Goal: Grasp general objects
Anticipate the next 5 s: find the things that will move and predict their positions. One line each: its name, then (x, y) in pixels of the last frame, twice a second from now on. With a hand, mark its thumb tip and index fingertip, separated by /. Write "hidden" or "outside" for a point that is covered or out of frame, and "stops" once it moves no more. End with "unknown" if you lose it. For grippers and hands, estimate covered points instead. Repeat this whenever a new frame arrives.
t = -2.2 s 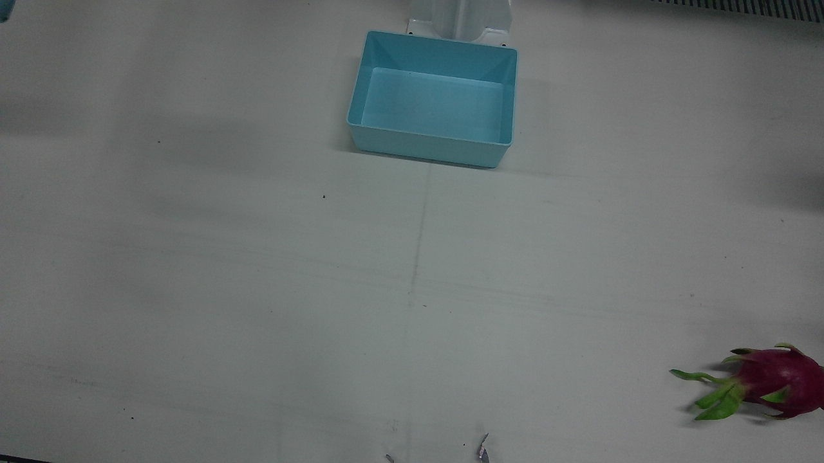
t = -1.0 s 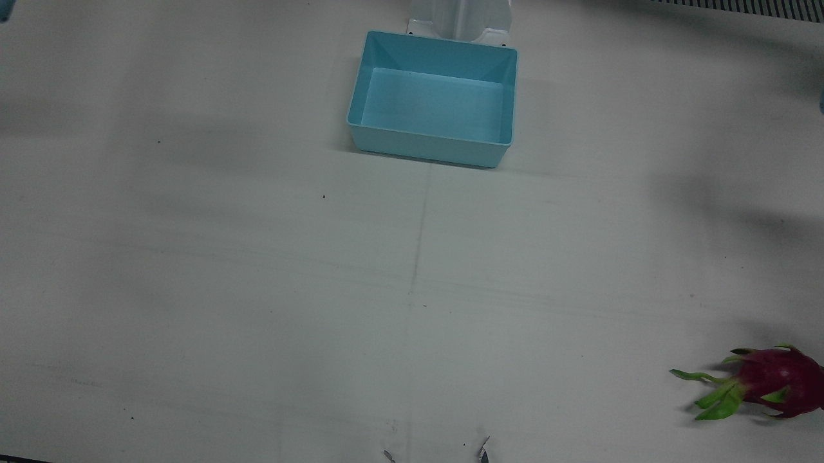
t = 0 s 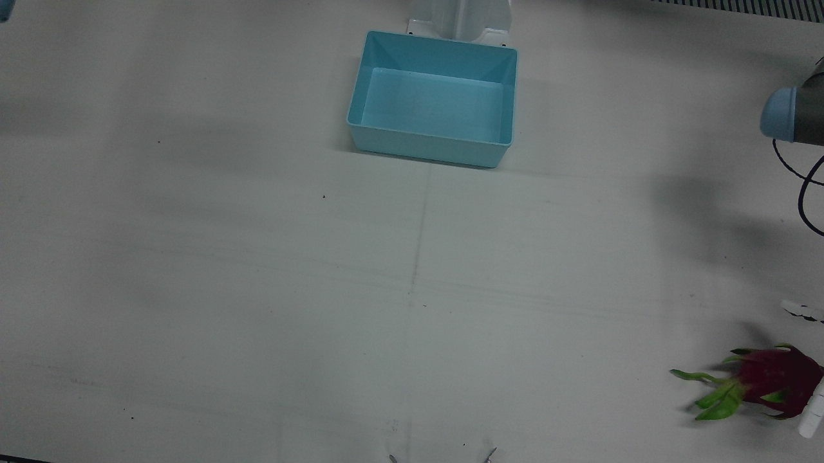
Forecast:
dragon fruit: (767, 382) (767, 382) (768, 383) (768, 384) (769, 384) (770, 383) (771, 381) (772, 377) (775, 371) (780, 364) (785, 356)
white five-fingered robot hand: (784, 305)/(805, 433) (701, 307)/(693, 421) (717, 307)/(718, 424) (733, 306)/(742, 428) (742, 308)/(758, 431) (742, 312)/(762, 434) (743, 316)/(766, 437) (741, 320)/(774, 427) (736, 324)/(785, 403) (740, 317)/(798, 390) (753, 302)/(812, 386)

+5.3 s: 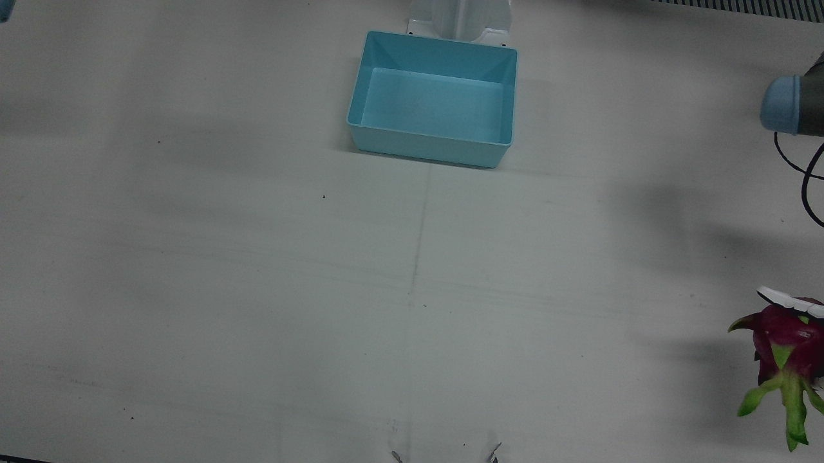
dragon fruit: (789, 351) (800, 329) (811, 307) (817, 283) (728, 230) (639, 178) (551, 128) (465, 84) (448, 73) (458, 74) (469, 74)
white five-fingered robot hand: (761, 292)/(821, 383) outside outside outside outside outside (606, 83)/(531, 158) (514, 44)/(448, 109) (495, 32)/(421, 87) (504, 30)/(418, 75) (514, 28)/(414, 63)

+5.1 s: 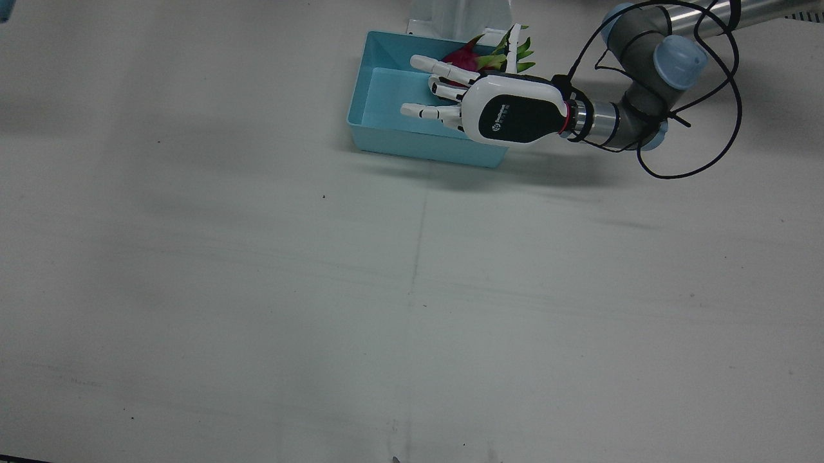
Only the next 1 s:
white five-fingered robot hand: (516, 27)/(413, 60) (596, 74)/(517, 128) (676, 121)/(621, 195)

